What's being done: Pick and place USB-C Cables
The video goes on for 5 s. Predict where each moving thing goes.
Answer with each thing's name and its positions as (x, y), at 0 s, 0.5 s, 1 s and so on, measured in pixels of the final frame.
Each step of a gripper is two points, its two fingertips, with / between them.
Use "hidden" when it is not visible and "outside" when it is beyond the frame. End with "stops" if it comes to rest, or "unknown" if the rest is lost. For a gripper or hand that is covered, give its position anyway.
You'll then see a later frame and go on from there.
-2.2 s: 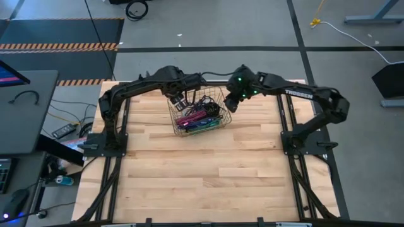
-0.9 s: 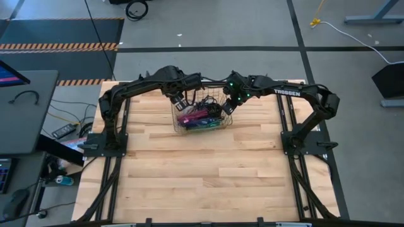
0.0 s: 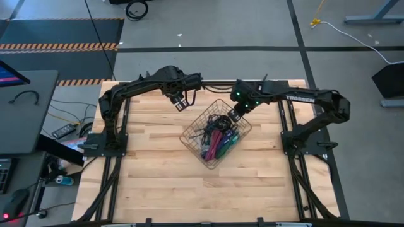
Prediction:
wire basket: (216, 134) (220, 147) stops
black coiled cable: (220, 123) (225, 134) (224, 134) (224, 134) (224, 134) (224, 134) (224, 134) (225, 134) stops
robot's left gripper: (170, 91)/(173, 96) (170, 91)/(173, 96) (170, 91)/(173, 96) (180, 107)/(184, 112) (211, 117)/(213, 123) (214, 125)/(215, 134) (216, 125)/(217, 135) (220, 131)/(220, 140) (226, 131)/(225, 141) (224, 130)/(223, 139) (218, 119)/(218, 128)
robot's right gripper: (234, 113)/(234, 113) (242, 125)/(242, 125) (237, 123)/(240, 121) (228, 102)/(230, 99) (262, 80)/(262, 77) (273, 83)/(272, 80) (272, 84)/(271, 81) (272, 84)/(271, 80) (268, 85)/(267, 81) (260, 84)/(261, 80) (258, 93)/(257, 90)

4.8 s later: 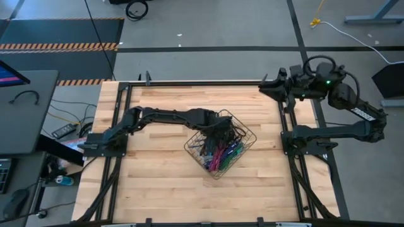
robot's left gripper: (215, 131)/(215, 140) (207, 98)/(209, 105) (182, 82)/(187, 89) (174, 84)/(178, 91) stops
robot's right gripper: (259, 89)/(258, 85) (253, 99)/(253, 96) (238, 123)/(239, 120) (236, 141)/(235, 137) (235, 140)/(233, 134) (229, 140)/(227, 134) (232, 140)/(229, 134) (234, 140)/(232, 135) (231, 137)/(230, 136) (225, 130)/(225, 130) (225, 136)/(225, 136)

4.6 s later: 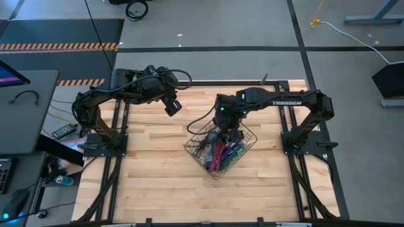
robot's right gripper: (225, 128)/(225, 128) (224, 139)/(224, 139) (230, 147)/(230, 146) (230, 150)/(230, 148) (218, 147)/(218, 141) (213, 142)/(212, 136) (214, 146)/(212, 141) (216, 152)/(215, 147) (214, 152)/(212, 147) (212, 147)/(212, 142) (213, 148)/(213, 143)

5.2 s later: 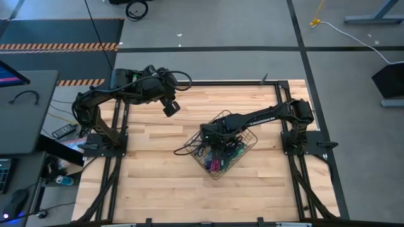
robot's right gripper: (213, 147)/(213, 145) (210, 143)/(210, 143) (214, 137)/(214, 137) (218, 139)/(218, 138) (221, 142)/(221, 141) (218, 145)/(218, 145) (225, 151)/(225, 150) (226, 148)/(227, 148) (216, 140)/(216, 140) (212, 155)/(213, 154) (219, 161)/(220, 161)

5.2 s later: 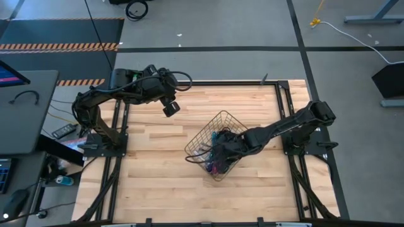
wire basket: (221, 146) (221, 146) (221, 146) (221, 146) (221, 147) (221, 150) (216, 146) (205, 134) (206, 134) stops
black coiled cable: (229, 139) (229, 139) (229, 139) (229, 139) (229, 139) (229, 141) (225, 138) (216, 130) (216, 131) (216, 132) (216, 136)
robot's right gripper: (222, 160)/(223, 160) (225, 150)/(226, 149) (223, 155)/(226, 149) (228, 135)/(231, 128) (237, 126)/(240, 120) (241, 131)/(244, 127) (241, 134)/(241, 134) (230, 122)/(230, 122) (235, 128)/(235, 128) (237, 134)/(237, 134) (234, 143)/(234, 143)

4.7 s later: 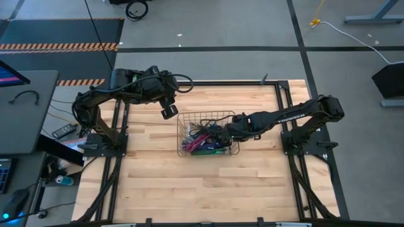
wire basket: (208, 134) (208, 138) (208, 143) (203, 143) (199, 143) stops
black coiled cable: (216, 133) (216, 137) (217, 141) (213, 141) (209, 140) stops
robot's right gripper: (235, 138)/(235, 138) (235, 147)/(236, 147) (235, 147)/(235, 147) (232, 146)/(235, 146) (224, 137)/(228, 136) (228, 124)/(229, 123) (213, 109)/(213, 109) (223, 122)/(226, 119) (224, 128)/(228, 124) (221, 130)/(225, 126) (223, 134)/(226, 130)

